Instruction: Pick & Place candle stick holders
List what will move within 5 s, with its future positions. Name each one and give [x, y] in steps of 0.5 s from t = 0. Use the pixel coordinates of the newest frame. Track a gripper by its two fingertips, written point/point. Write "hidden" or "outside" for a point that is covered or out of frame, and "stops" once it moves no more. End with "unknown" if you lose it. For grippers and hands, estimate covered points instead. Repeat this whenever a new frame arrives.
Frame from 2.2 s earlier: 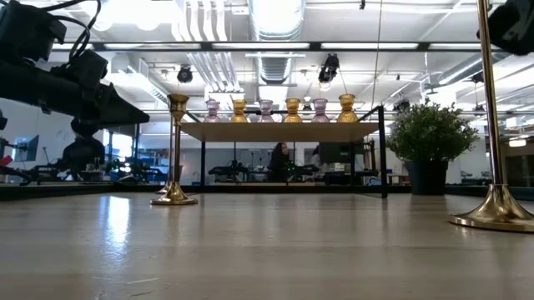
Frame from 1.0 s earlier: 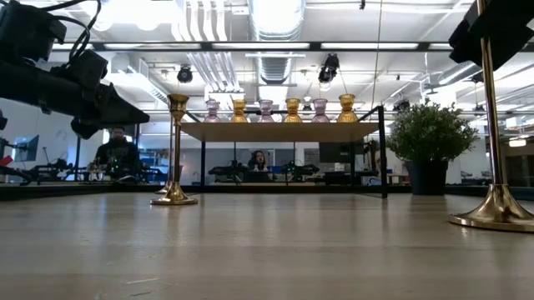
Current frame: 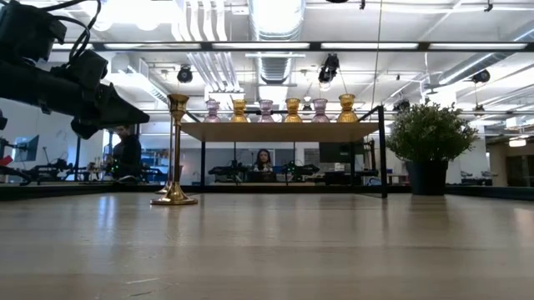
tall brass candlestick holder: [337, 1] [330, 4] [322, 8] [315, 14] [307, 33] [302, 48] [301, 61] [303, 68] [308, 72] stops
robot's left gripper: [146, 130]/[146, 130] [146, 130]/[146, 130] [151, 117]/[151, 116] stops
robot's right gripper: outside outside outside outside outside [288, 32]/[288, 32] [291, 47]/[291, 47] [293, 50]/[293, 50] [298, 54]/[299, 54] [299, 60]/[299, 60] [300, 60]/[301, 60]

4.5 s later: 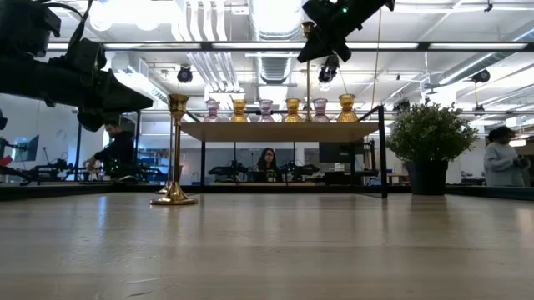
robot's left gripper: [151, 116]/[151, 115] [151, 116]/[151, 115] [151, 116]/[151, 115] [151, 116]/[151, 115] [151, 116]/[151, 115] [144, 100]/[145, 100] [134, 112]/[141, 112] [154, 115]/[163, 114] [169, 125]/[178, 126] [169, 124]/[178, 124] [174, 124]/[176, 124]
robot's right gripper: [299, 60]/[299, 60] [300, 60]/[301, 60] [299, 59]/[302, 62] [301, 60]/[308, 67] [334, 35]/[342, 48] outside/[386, 15] [378, 29]/[383, 42] [373, 28]/[377, 41] stops

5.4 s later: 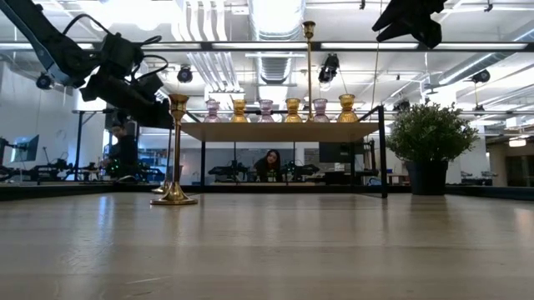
tall brass candlestick holder: [169, 147] [167, 135] [164, 103] [176, 64] [202, 41] [228, 46] [241, 59] [247, 64] [253, 69] [253, 73] [253, 73]
robot's left gripper: [174, 124]/[175, 124] [174, 115]/[175, 115] [169, 89]/[170, 89] [178, 39]/[179, 39] [204, 17]/[205, 16] [232, 22]/[232, 21] [246, 39]/[246, 38] [256, 46]/[256, 46] [258, 49]/[258, 49] [258, 56]/[258, 55] [258, 57]/[258, 56]

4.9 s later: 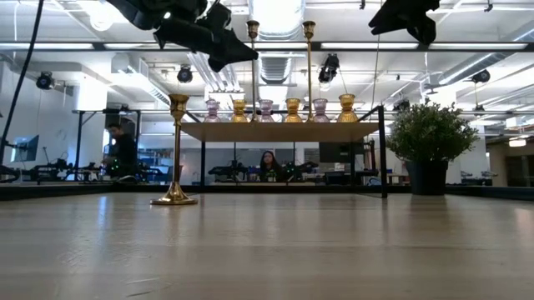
robot's left gripper: [258, 57]/[258, 56] [256, 63]/[257, 60] [249, 69]/[252, 63] [206, 50]/[202, 39] [147, 24]/[129, 1] [141, 104]/[130, 88] [155, 141]/[158, 135] [162, 143]/[165, 138] [173, 143]/[175, 138] [180, 149]/[182, 144] [182, 148]/[183, 147]

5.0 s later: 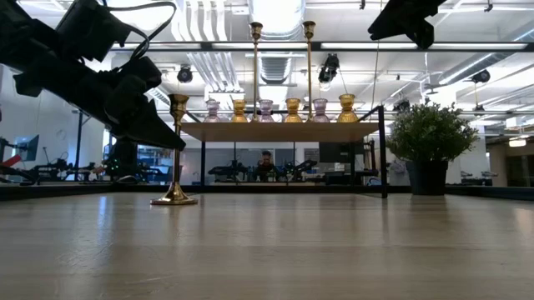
short brass candlestick holder: [176, 150] [182, 142] [243, 77] [289, 59] [285, 65] [285, 69] [288, 74] [285, 81] [283, 84] stops
robot's left gripper: [182, 148]/[183, 147] [186, 143]/[186, 142] [241, 81]/[241, 80] [291, 56]/[292, 55] [286, 66]/[287, 65] [282, 64]/[283, 64] [290, 73]/[291, 72] [285, 80]/[286, 80] [284, 84]/[285, 84] [284, 88]/[285, 88] [285, 89]/[286, 89]
robot's right gripper: [369, 33]/[371, 38] [370, 33]/[371, 38] [369, 33]/[371, 38] [369, 33]/[371, 38] [370, 33]/[371, 38] [372, 33]/[373, 37] [382, 36]/[383, 39] stops

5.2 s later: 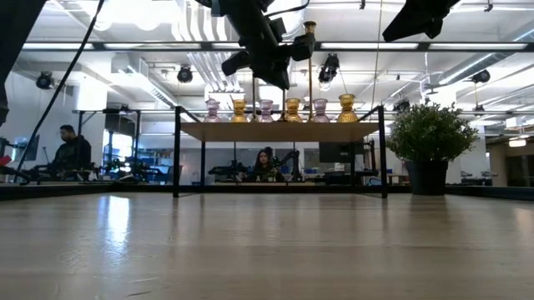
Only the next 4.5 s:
robot's left gripper: [284, 89]/[286, 89] [281, 93]/[287, 92] [279, 92]/[289, 91] [283, 89]/[298, 86] [261, 80]/[276, 79] [271, 16]/[278, 3] [208, 4]/[208, 3] [171, 50]/[171, 49] [158, 90]/[158, 90] [153, 132]/[151, 131]
robot's right gripper: [383, 37]/[384, 40] [383, 37]/[384, 40] [383, 37]/[384, 40] [384, 37]/[385, 39] [388, 33]/[389, 36] outside/[402, 1] [415, 2]/[415, 2] [400, 44]/[400, 44] [397, 79]/[397, 79] [394, 107]/[394, 107]

